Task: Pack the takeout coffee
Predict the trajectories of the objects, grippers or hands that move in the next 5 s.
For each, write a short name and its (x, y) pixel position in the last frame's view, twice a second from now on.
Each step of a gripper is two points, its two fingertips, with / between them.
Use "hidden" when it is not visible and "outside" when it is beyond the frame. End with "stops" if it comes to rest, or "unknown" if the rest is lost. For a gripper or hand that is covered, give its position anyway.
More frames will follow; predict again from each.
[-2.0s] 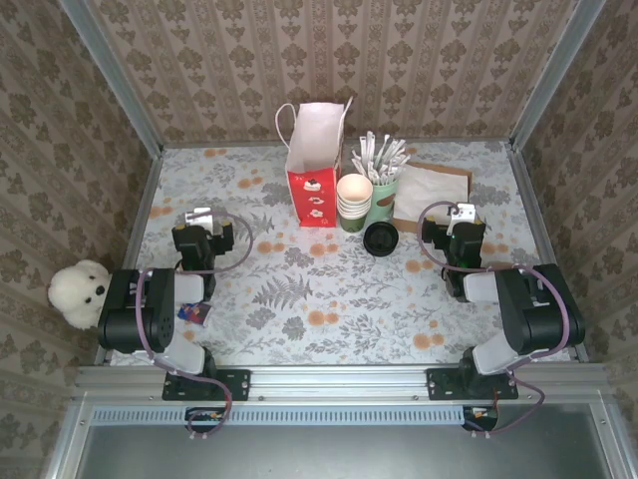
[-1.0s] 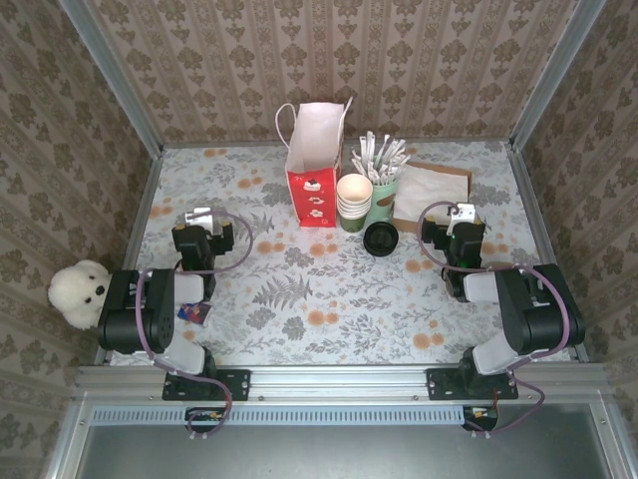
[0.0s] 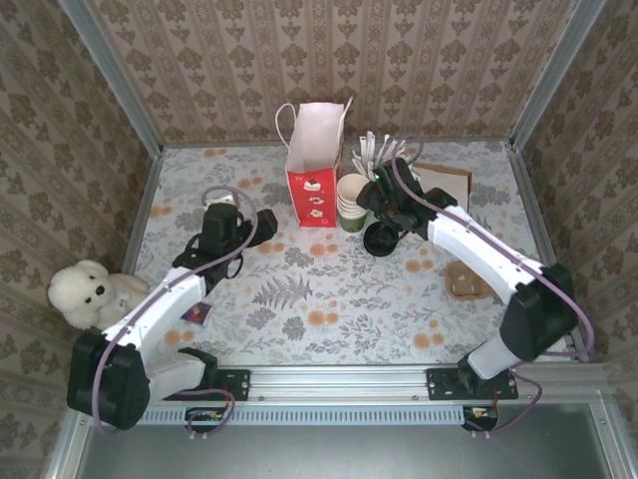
green paper cup: (354, 194) (354, 194) (352, 194) (350, 194) (352, 186) (362, 186) (359, 219) (352, 259) (348, 268) (345, 268) (343, 268)
robot's left gripper: (236, 228)/(267, 217) (258, 231)/(288, 225) (268, 230)/(296, 226) (275, 225)/(303, 221) (278, 218)/(306, 211) (279, 209)/(307, 202) (276, 225)/(305, 222) (266, 248)/(296, 238) (284, 251)/(311, 241) (295, 249)/(319, 241) (298, 250)/(323, 243)
robot's right gripper: (367, 198)/(388, 212) (366, 188)/(379, 197) (368, 193)/(373, 196) (368, 192)/(369, 193) (372, 185)/(373, 185) (385, 184)/(386, 185) (383, 220)/(384, 220) (375, 260)/(375, 260) (362, 261)/(363, 261) (357, 259)/(360, 259) (374, 230)/(398, 236)

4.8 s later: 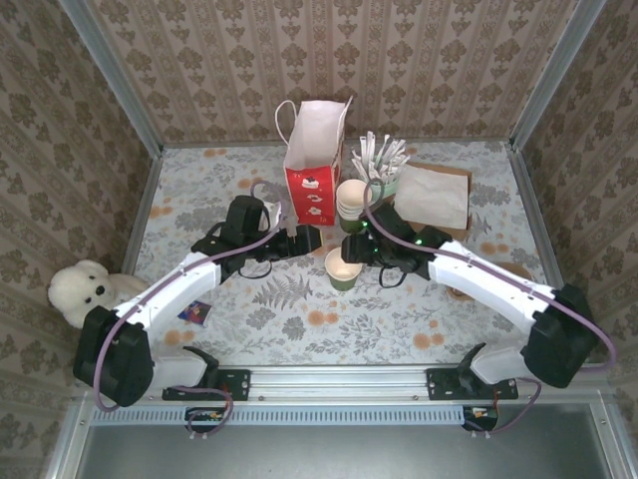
black cup lid: (381, 238) (381, 238) (381, 238) (381, 238) (377, 235) (375, 229) (370, 213) (364, 204) (361, 204) (360, 208) (355, 212)
robot's left gripper: (299, 247)/(322, 241) (301, 257)/(327, 250) (299, 254)/(327, 249) (299, 252)/(327, 247) (300, 251)/(329, 246) (307, 243)/(336, 242) (334, 204)/(361, 209) (346, 204)/(363, 207) (351, 207)/(351, 207) (348, 210)/(351, 211) (343, 204)/(344, 208)
robot's right gripper: (348, 250)/(372, 251) (395, 244)/(417, 247) (391, 243)/(404, 245) (387, 237)/(400, 238) (387, 233)/(392, 233) (400, 227)/(402, 227) (388, 212)/(390, 212) (381, 205)/(383, 205) (374, 203)/(377, 203) (363, 206)/(397, 196) (355, 220)/(371, 202)

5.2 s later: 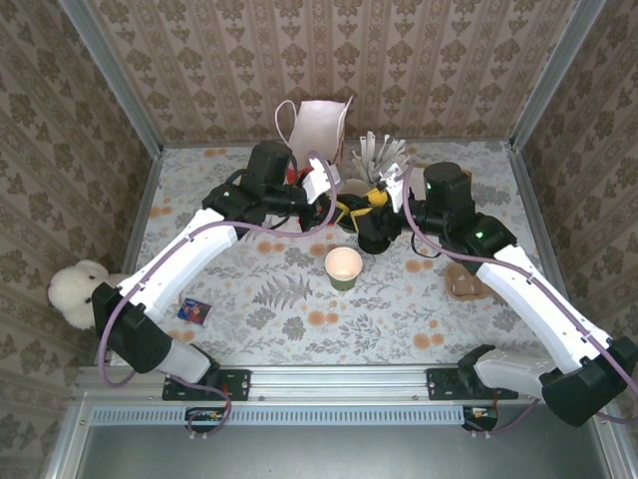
black cup lid: (352, 213) (350, 215) (346, 210) (343, 207) (338, 207) (332, 209) (325, 210) (312, 226) (305, 241) (302, 253) (301, 251)
robot's left gripper: (345, 206)/(346, 209) (345, 208)/(346, 212) (342, 202)/(343, 206) (339, 201)/(340, 204) (338, 199)/(340, 208) (311, 205)/(317, 245) (264, 180)/(287, 198) (262, 188)/(283, 202) (272, 210)/(287, 219) (279, 228)/(285, 236) (286, 241)/(289, 248)
robot's right gripper: (352, 214)/(364, 199) (350, 209)/(354, 202) (351, 212)/(356, 203) (348, 208)/(352, 201) (346, 207)/(350, 200) (347, 198)/(351, 192) (334, 199)/(336, 192) (316, 218)/(315, 213) (303, 242)/(301, 240) (303, 251)/(301, 250) (300, 249)/(298, 248)

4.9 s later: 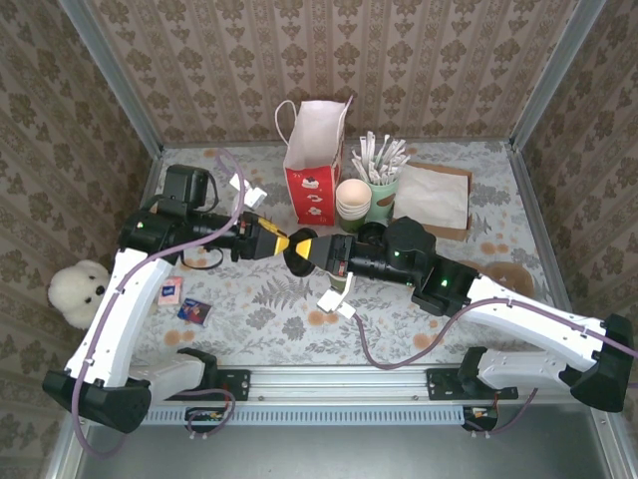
black cup lid: (301, 251) (301, 249) (299, 249) (297, 237) (289, 229) (285, 236) (294, 250) (319, 262) (337, 263) stops
robot's left gripper: (286, 238)/(288, 243) (288, 243)/(290, 247) (291, 243)/(291, 243) (291, 235)/(291, 235) (277, 224)/(277, 224) (269, 234)/(269, 234) (267, 253)/(267, 253) (305, 259)/(305, 259) (322, 263)/(322, 263) (329, 257)/(329, 257) (333, 255)/(333, 255)
robot's right gripper: (301, 249)/(299, 248) (299, 248)/(297, 247) (296, 247)/(293, 247) (298, 242)/(287, 231) (313, 251)/(313, 206) (316, 219)/(354, 194) (340, 240)/(378, 237) (374, 250)/(410, 256) (376, 269)/(408, 276) (357, 268)/(386, 275) (365, 263)/(389, 271)

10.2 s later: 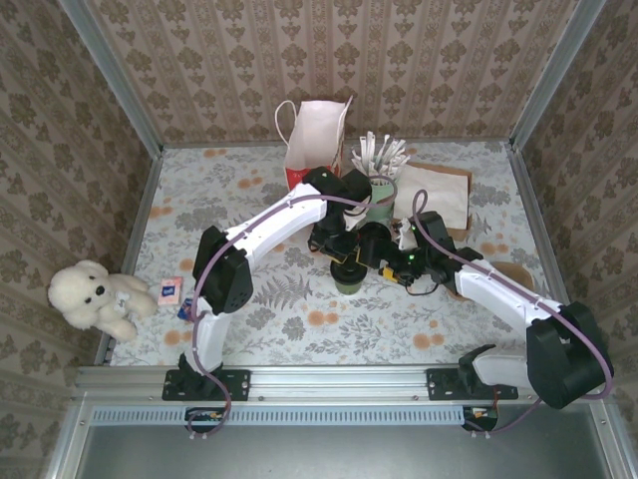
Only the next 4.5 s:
robot's right gripper: (357, 260)/(378, 272) (355, 259)/(376, 273) (352, 261)/(372, 274) (348, 271)/(370, 280) (357, 276)/(379, 284) (356, 273)/(376, 283) (360, 259)/(380, 272) (354, 253)/(374, 267) (350, 250)/(372, 265) (356, 247)/(381, 263)

